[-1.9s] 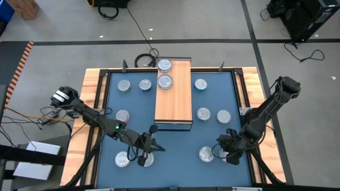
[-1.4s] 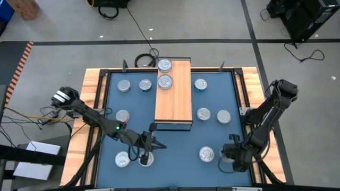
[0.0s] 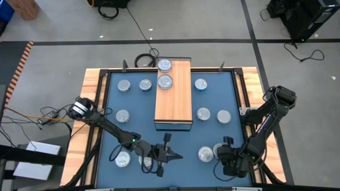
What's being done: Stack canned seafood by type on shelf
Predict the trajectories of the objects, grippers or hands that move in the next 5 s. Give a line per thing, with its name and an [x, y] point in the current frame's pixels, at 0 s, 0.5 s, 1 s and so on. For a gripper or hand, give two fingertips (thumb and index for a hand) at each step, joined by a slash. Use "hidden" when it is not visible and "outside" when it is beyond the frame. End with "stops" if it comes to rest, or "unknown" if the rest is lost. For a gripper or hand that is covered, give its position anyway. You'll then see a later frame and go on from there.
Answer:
silver can with green label: [220, 151] [220, 151] hidden hidden [220, 150] [221, 147] [220, 146] [216, 146] [213, 142] [210, 136] [202, 125]
robot's left gripper: [182, 158]/[182, 158] [182, 157]/[182, 157] [182, 157]/[182, 157] [181, 160]/[181, 160] [180, 166]/[180, 166] [180, 166]/[180, 166] [179, 166]/[179, 166] [175, 169]/[174, 169] [174, 170]/[174, 170] [171, 165]/[171, 165] [169, 153]/[169, 153]
robot's right gripper: [218, 160]/[218, 154] [216, 159]/[217, 153] [217, 159]/[218, 153] [215, 160]/[215, 154] [218, 163]/[219, 156] [219, 156]/[220, 151] [220, 155]/[220, 154] [219, 153]/[219, 153] [214, 147]/[214, 147] [212, 140]/[212, 140] [205, 129]/[205, 129]

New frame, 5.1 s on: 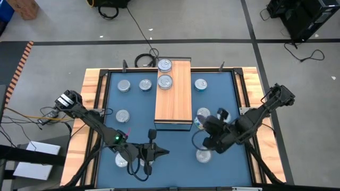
silver can with green label: [200, 122] [192, 117] [184, 111] [179, 108] [176, 107] [171, 106] [169, 106] [169, 106] [169, 105] [169, 104] [167, 100]
robot's left gripper: [169, 152]/[169, 152] [173, 152]/[173, 152] [173, 148]/[173, 148] [163, 122]/[163, 122] [162, 109]/[162, 109] [162, 104]/[162, 104] [164, 106]/[164, 106] [163, 106]/[163, 106] [168, 107]/[168, 107] [166, 103]/[166, 103] [164, 99]/[164, 99]
robot's right gripper: [203, 126]/[203, 126] [187, 109]/[187, 109] [179, 105]/[179, 105] [188, 102]/[188, 102] [185, 110]/[185, 110] [177, 104]/[177, 104] [178, 100]/[178, 100] [176, 96]/[176, 95] [175, 94]/[175, 94] [174, 88]/[174, 88] [175, 87]/[175, 87]

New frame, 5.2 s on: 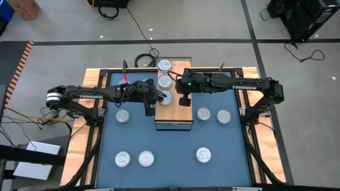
robot's left gripper: [163, 99]/[163, 99] [162, 101]/[162, 101] [161, 100]/[161, 100] [159, 103]/[159, 103] [158, 104]/[158, 104] [162, 101]/[162, 101] [160, 99]/[160, 99] [158, 89]/[158, 90] [153, 83]/[153, 83] [145, 84]/[145, 84] [142, 88]/[142, 88]
robot's right gripper: [176, 88]/[176, 88] [176, 89]/[176, 89] [174, 91]/[174, 91] [174, 94]/[174, 94] [174, 94]/[174, 94] [178, 95]/[178, 95] [190, 94]/[190, 94] [192, 101]/[192, 101] [192, 88]/[192, 88] [193, 83]/[193, 83] [194, 82]/[194, 82]

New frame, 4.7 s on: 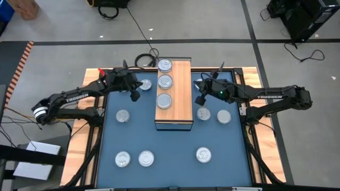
robot's left gripper: [143, 84]/[143, 84] [141, 90]/[141, 90] [140, 102]/[140, 102] [132, 111]/[132, 112] [128, 117]/[129, 119] [127, 118]/[129, 121] [128, 119]/[129, 121] [128, 118]/[129, 120] [128, 119]/[129, 120] [128, 119]/[129, 120] [129, 116]/[129, 116]

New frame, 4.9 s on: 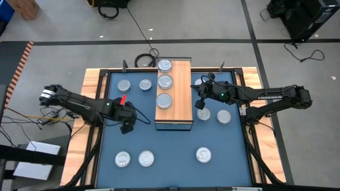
silver can with blue label: hidden hidden hidden hidden hidden hidden hidden [146, 137] [155, 142] [159, 142] [162, 138]
robot's left gripper: [128, 116]/[128, 116] [131, 123]/[132, 126] [131, 122]/[132, 126] [131, 122]/[132, 126] [131, 126]/[131, 126] [131, 128]/[131, 128] [133, 136]/[133, 136] [144, 141]/[144, 141] [150, 149]/[150, 149] [154, 145]/[154, 145] [159, 138]/[159, 138]
robot's right gripper: [190, 87]/[190, 87] [190, 88]/[190, 88] [190, 88]/[190, 88] [190, 88]/[190, 88] [190, 88]/[190, 88] [187, 96]/[187, 96] [187, 99]/[187, 99] [186, 106]/[186, 106] [181, 130]/[181, 128] [169, 143]/[167, 134] [166, 142]/[163, 130]

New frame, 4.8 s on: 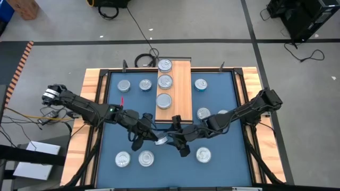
silver can with blue label: [161, 138] [163, 138] [164, 138] [170, 120] [176, 102] [181, 79] [181, 67] hidden hidden hidden hidden
human hand: outside outside outside outside outside outside outside [204, 189]/[207, 183] [203, 188]/[206, 179] [202, 188]/[204, 175] [202, 187]/[205, 174]
robot's right gripper: [167, 144]/[164, 132] [165, 138]/[163, 129] [166, 140]/[165, 134] [171, 138]/[169, 132] [179, 109]/[180, 103] [183, 78]/[183, 73] [182, 66]/[182, 62] [181, 66]/[181, 60] [181, 67]/[181, 60] [180, 68]/[182, 60] [179, 70]/[181, 62]

